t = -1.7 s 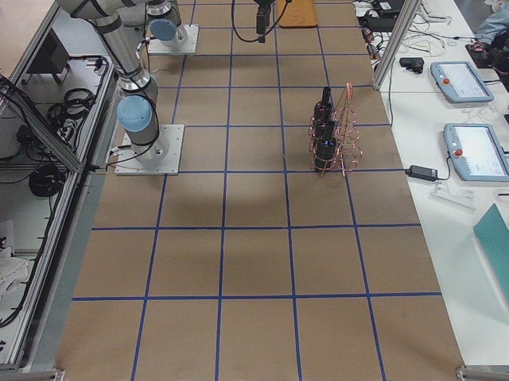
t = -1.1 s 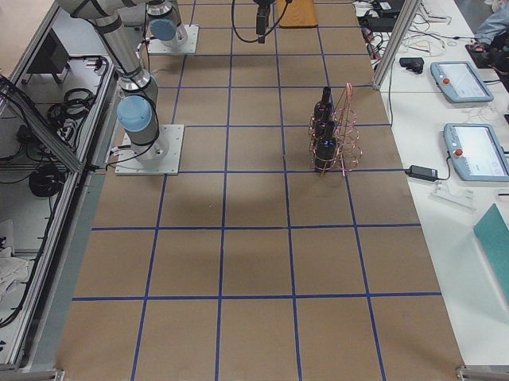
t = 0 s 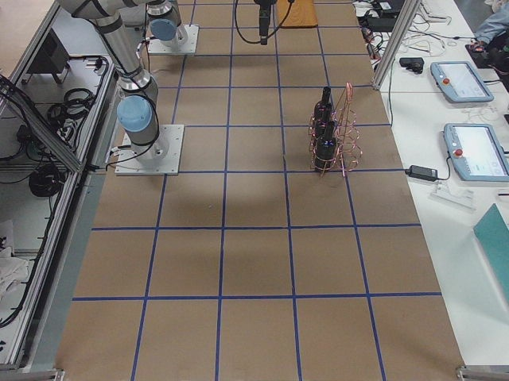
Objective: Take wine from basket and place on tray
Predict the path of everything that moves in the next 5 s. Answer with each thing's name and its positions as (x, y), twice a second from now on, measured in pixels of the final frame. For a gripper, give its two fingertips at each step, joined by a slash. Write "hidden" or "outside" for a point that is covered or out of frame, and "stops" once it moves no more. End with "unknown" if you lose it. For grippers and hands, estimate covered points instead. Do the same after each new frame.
dark wine bottle: (324, 131) (324, 131) (324, 131) (324, 131) (324, 131) (324, 131) (324, 131) (313, 116) (298, 98) (278, 81) (271, 68)
robot's right gripper: (266, 29)/(264, 44) (278, 44)/(279, 58) (304, 74)/(309, 90) (320, 91)/(325, 107) (323, 100)/(327, 115) (324, 104)/(327, 117) (325, 108)/(327, 114) (327, 92)/(328, 98) (306, 64)/(307, 70) (279, 53)/(278, 58) (270, 38)/(269, 43)

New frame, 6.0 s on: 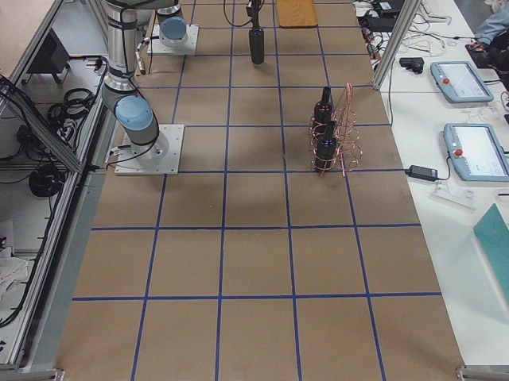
robot's left gripper: outside outside outside outside outside outside outside/(259, 6) (255, 7)/(253, 18) (253, 13)/(252, 22) (252, 18)/(251, 22) (255, 14)/(254, 18)
robot's right gripper: (256, 19)/(254, 23) (253, 17)/(250, 21) (253, 17)/(250, 21) (254, 7)/(247, 18) (258, 1)/(251, 13) (267, 16)/(263, 31) (263, 30)/(261, 45) (266, 30)/(264, 45) (276, 23)/(274, 39) (287, 21)/(286, 37) (287, 22)/(286, 37)

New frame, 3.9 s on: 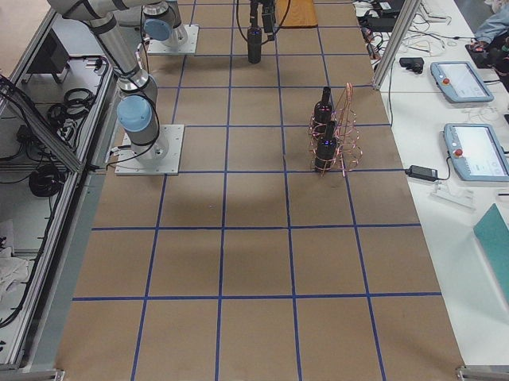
dark wine bottle: (254, 41) (256, 39) (257, 38) (268, 27) (282, 13) (293, 1) (294, 1) stops
robot's left gripper: (253, 13)/(252, 22) (252, 17)/(251, 22) (254, 15)/(253, 19) (268, 0)/(268, 4) outside outside outside outside outside outside outside
robot's right gripper: (273, 25)/(272, 40) (287, 21)/(286, 37) stops

